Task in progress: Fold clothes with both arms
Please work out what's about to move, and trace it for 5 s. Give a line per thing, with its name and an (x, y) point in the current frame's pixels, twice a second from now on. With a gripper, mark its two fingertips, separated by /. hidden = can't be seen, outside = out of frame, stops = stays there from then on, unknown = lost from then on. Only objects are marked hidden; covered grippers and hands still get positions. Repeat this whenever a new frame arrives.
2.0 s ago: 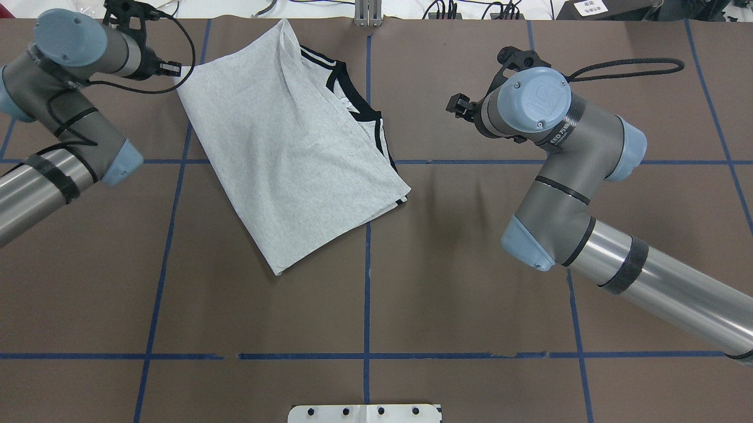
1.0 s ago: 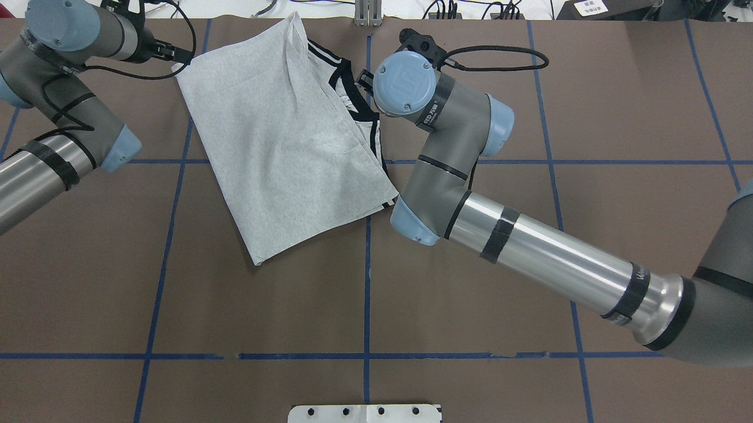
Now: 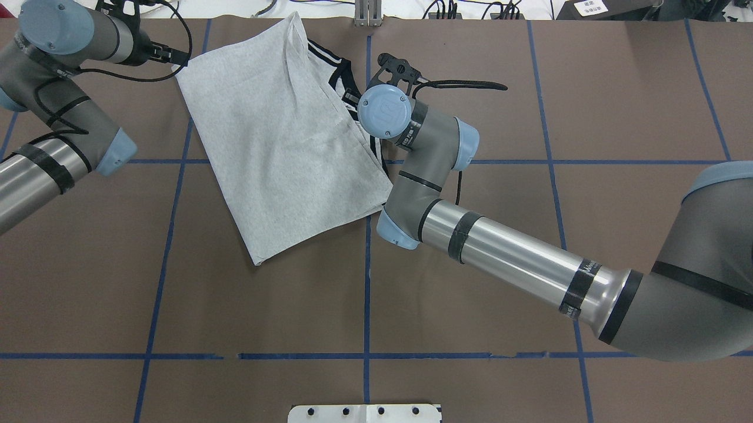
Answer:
grey T-shirt with black trim: (282, 139) (282, 139) (282, 142) (294, 156) (335, 187) (362, 202) (368, 206) stops
robot's left gripper: (145, 49)/(185, 60) (145, 49)/(184, 60) (145, 49)/(185, 60) (145, 49)/(184, 60) (144, 51)/(184, 62) (150, 55)/(189, 66) (194, 88)/(231, 97) (227, 188)/(263, 189) (251, 277)/(282, 268) (264, 311)/(292, 302) (272, 314)/(297, 306)
robot's right gripper: (357, 103)/(389, 120) (363, 111)/(382, 121) (367, 115)/(371, 118) (376, 144)/(379, 145) (422, 195)/(425, 197) (459, 213)/(468, 216) (444, 209)/(478, 223) (455, 213)/(497, 230) stops

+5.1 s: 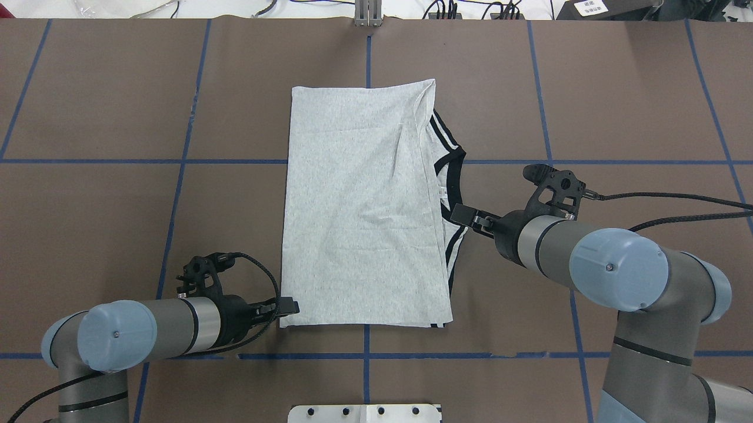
robot's left gripper: (274, 314)/(299, 306) (286, 325)/(310, 316) (289, 320)/(308, 313) (300, 313)/(302, 313) stops
robot's right gripper: (458, 214)/(500, 231) (458, 214)/(500, 231) (458, 215)/(500, 232) (453, 218)/(491, 239) (423, 258)/(452, 283) (415, 285)/(446, 310) (415, 290)/(446, 315) (416, 291)/(447, 316) (414, 292)/(444, 317) (408, 289)/(432, 312) (416, 293)/(420, 298)

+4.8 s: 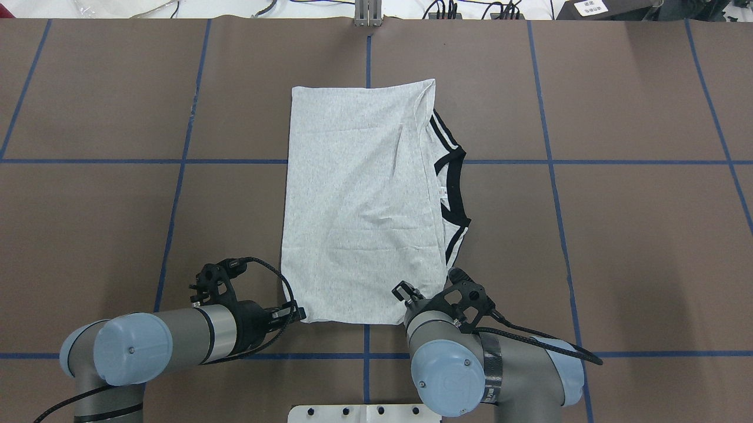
grey T-shirt with black trim: (368, 206) (370, 209) (371, 227) (371, 240) (371, 220) (371, 213) (371, 209) (369, 206) stops
robot's left gripper: (303, 312)/(304, 312) (308, 314)/(310, 313) (298, 335)/(299, 335) (301, 301)/(302, 300) (293, 219)/(294, 218) (292, 182)/(293, 182) (284, 164)/(293, 162) (268, 166)/(305, 160) (263, 166)/(304, 161) stops
robot's right gripper: (413, 293)/(424, 304) (415, 285)/(420, 290) (438, 303)/(444, 309) (425, 273)/(431, 278) (419, 202)/(424, 207) (403, 171)/(408, 175) (405, 161)/(410, 165) (380, 155)/(403, 171) (374, 177)/(411, 198) (400, 156)/(438, 172) (436, 118)/(472, 131)

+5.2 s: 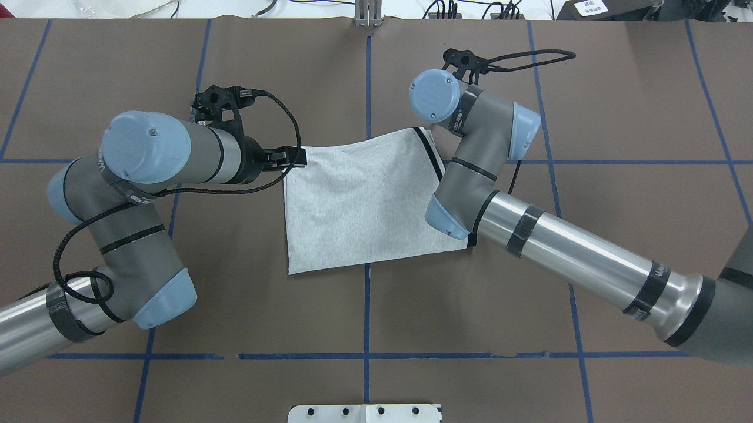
robot's left gripper: (260, 167)/(302, 162) (238, 179)/(283, 176) (109, 161)/(161, 174) outside outside outside outside outside outside stops
robot's right gripper: (441, 109)/(477, 121) (455, 112)/(498, 116) (611, 95)/(663, 84) outside outside outside outside outside outside outside outside

